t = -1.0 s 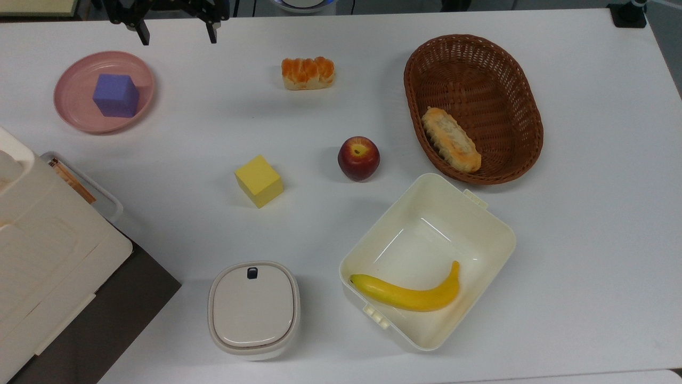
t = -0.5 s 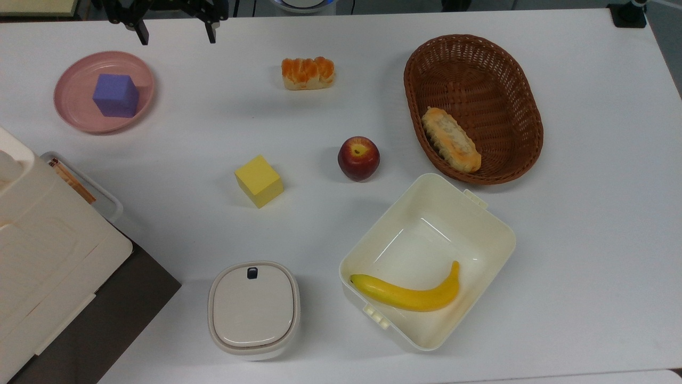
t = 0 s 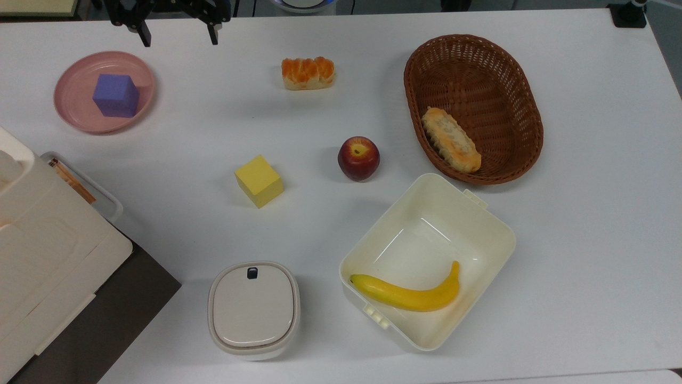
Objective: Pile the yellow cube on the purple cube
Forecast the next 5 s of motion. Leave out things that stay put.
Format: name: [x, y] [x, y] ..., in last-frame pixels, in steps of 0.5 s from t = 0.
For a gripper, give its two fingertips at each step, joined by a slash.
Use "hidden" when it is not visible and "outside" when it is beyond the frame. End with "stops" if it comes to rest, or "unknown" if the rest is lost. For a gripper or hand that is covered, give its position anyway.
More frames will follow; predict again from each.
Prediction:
yellow cube: [259, 181] [259, 181] [259, 181] [259, 181] [261, 182] [236, 169] [176, 117] [126, 65] [96, 49] [97, 65] [103, 73]
gripper: [152, 43]/[212, 41] [183, 95]/[239, 90] [237, 163]/[285, 148] [239, 188]/[282, 169] [245, 186]/[274, 172] [222, 173]/[249, 162] [153, 113]/[185, 107] [111, 62]/[143, 59] [80, 42]/[109, 40] [86, 64]/[113, 61] [79, 72]/[123, 66]

